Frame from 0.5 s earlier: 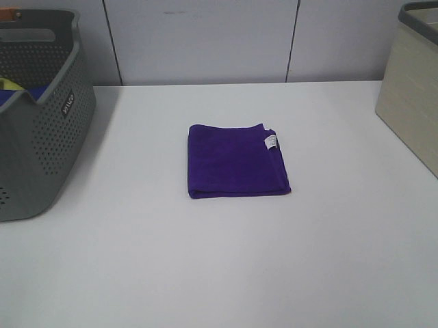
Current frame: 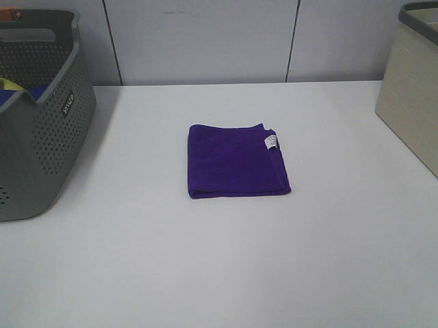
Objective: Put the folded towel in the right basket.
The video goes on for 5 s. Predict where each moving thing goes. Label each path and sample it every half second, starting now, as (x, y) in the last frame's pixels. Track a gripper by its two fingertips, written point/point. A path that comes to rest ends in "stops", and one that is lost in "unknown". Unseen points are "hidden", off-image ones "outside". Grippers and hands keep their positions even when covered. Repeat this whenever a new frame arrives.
black robot gripper: outside outside outside outside outside outside outside outside (283, 99)/(335, 122) (260, 129)/(305, 147) (235, 137)/(272, 148)

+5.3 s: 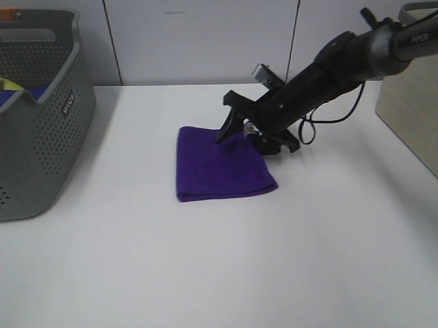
folded purple towel: (222, 164) (197, 172) (276, 60) hidden hidden hidden hidden hidden hidden hidden hidden
black robot gripper: (218, 142)/(250, 148) (213, 161)/(226, 160) outside outside outside outside outside outside outside outside outside

